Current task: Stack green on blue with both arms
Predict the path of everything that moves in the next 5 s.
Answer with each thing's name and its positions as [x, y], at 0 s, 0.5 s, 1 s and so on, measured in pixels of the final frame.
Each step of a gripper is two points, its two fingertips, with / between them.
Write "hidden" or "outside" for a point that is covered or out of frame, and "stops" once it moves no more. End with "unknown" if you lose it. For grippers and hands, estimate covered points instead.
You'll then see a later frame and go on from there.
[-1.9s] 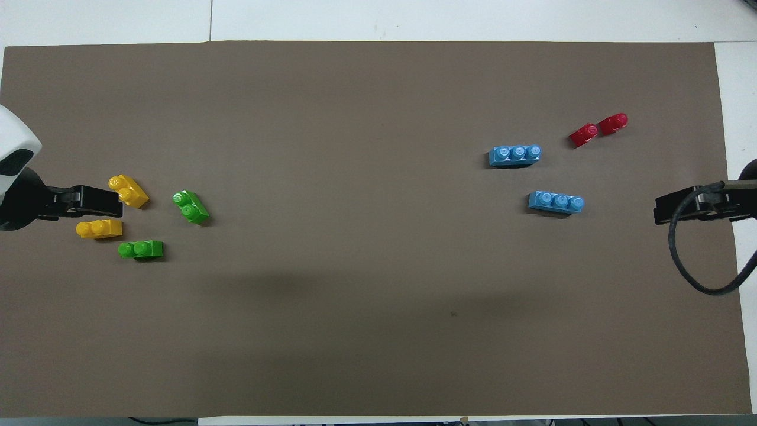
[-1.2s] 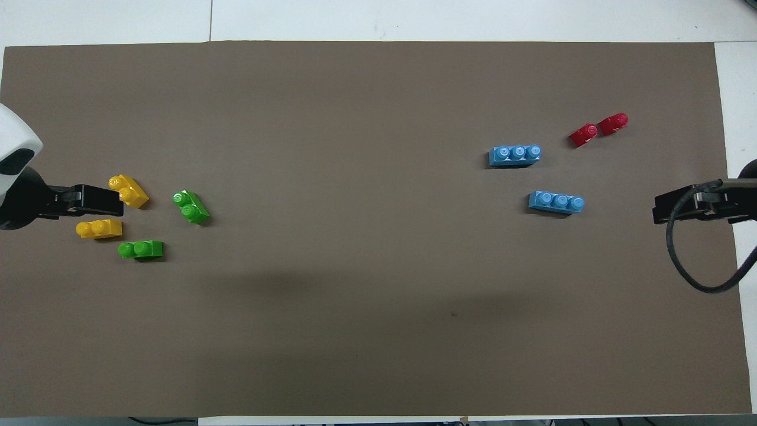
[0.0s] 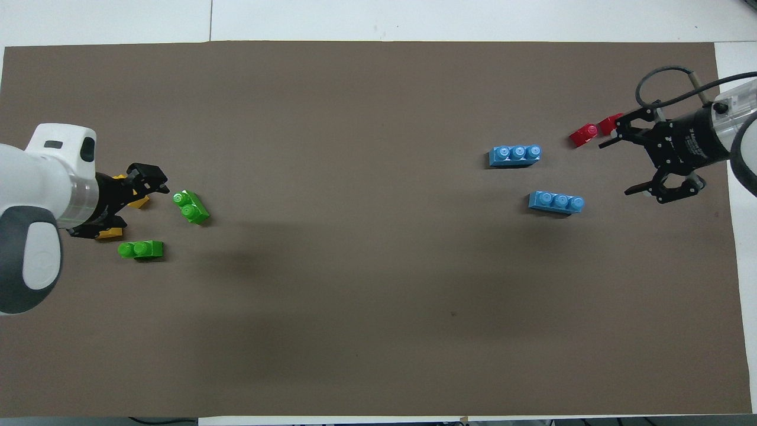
green brick: [192, 207] [192, 207] [192, 207] [192, 207] [192, 207] [192, 207] [194, 206] [194, 206] [182, 177] [220, 176] [276, 189]
blue brick: [515, 155] [515, 155] [515, 155] [515, 155] [515, 155] [515, 155] [515, 155] [516, 161] [482, 148] [377, 171] [359, 186]
robot's left gripper: [160, 188]/[120, 220] [190, 177]/[162, 212] [197, 182]/[171, 216] [197, 181]/[173, 214] [194, 180]/[172, 211] [197, 182]/[175, 212] [193, 191]/[184, 203] [190, 185]/[181, 198] [178, 164]/[171, 179] [207, 165]/[205, 183] [264, 181]/[264, 199]
robot's right gripper: [628, 189]/[604, 147] [582, 165]/[572, 127] [551, 153]/[542, 117] [535, 170]/[526, 137] [537, 178]/[528, 145] [536, 174]/[529, 140] [531, 173]/[525, 141] [525, 167]/[521, 153] [495, 153]/[492, 137] [389, 177]/[387, 160] [372, 194]/[370, 179]

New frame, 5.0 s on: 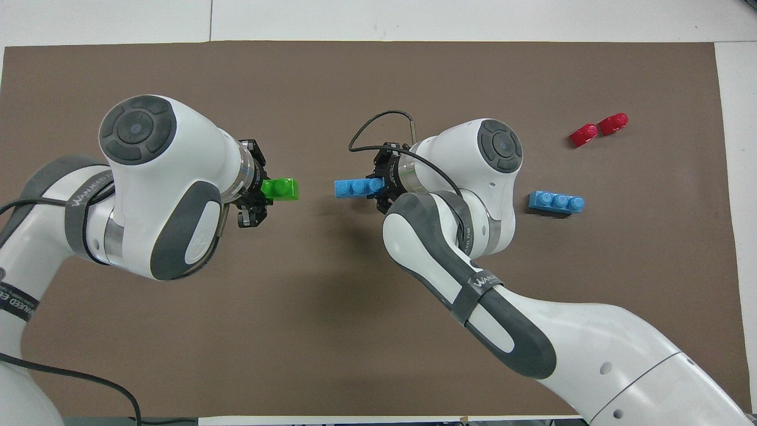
green brick: [279, 189] [311, 189] [335, 188] [354, 183] [362, 185] stops
robot's left gripper: [265, 182]/[266, 200] [294, 181]/[296, 199] [322, 181]/[325, 199] [345, 176]/[347, 193] [349, 178]/[349, 195] [353, 176]/[353, 192] [348, 173]/[348, 189] [348, 174]/[348, 189] [349, 170]/[346, 195] [335, 152]/[332, 196] [273, 126]/[265, 175]
robot's right gripper: [372, 194]/[371, 179] [375, 192]/[376, 177] [379, 194]/[380, 179] [379, 194]/[380, 179] [379, 194]/[380, 179] [379, 194]/[380, 179] [379, 194]/[380, 179] [378, 194]/[380, 179] [378, 194]/[380, 179] [379, 194]/[380, 179] [381, 210]/[384, 174]

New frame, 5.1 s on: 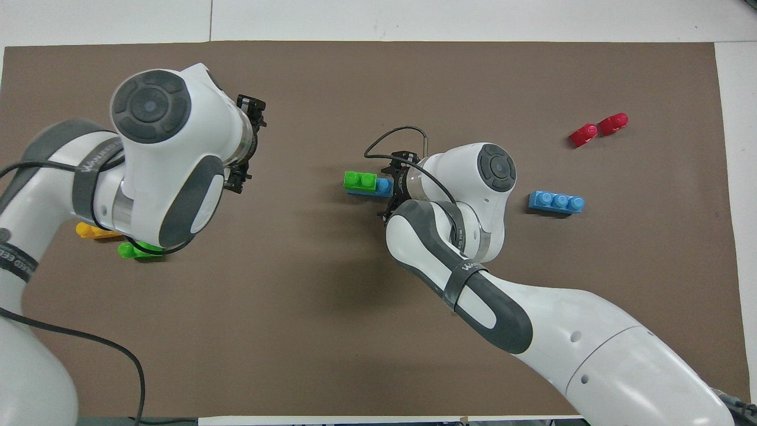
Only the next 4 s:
robot's left gripper: [256, 125]/[243, 172] [186, 135]/[145, 167] [157, 151]/[104, 165] [141, 190]/[81, 199] [133, 205]/[73, 209] [134, 204]/[74, 209] [128, 208]/[67, 213] stops
robot's right gripper: [381, 212]/[385, 172] [412, 189]/[416, 149] [479, 159]/[482, 112] [578, 174]/[544, 138] [639, 184]/[585, 175] [664, 194]/[604, 188] [681, 197]/[619, 190] [691, 197]/[628, 190] [692, 196]/[629, 190]

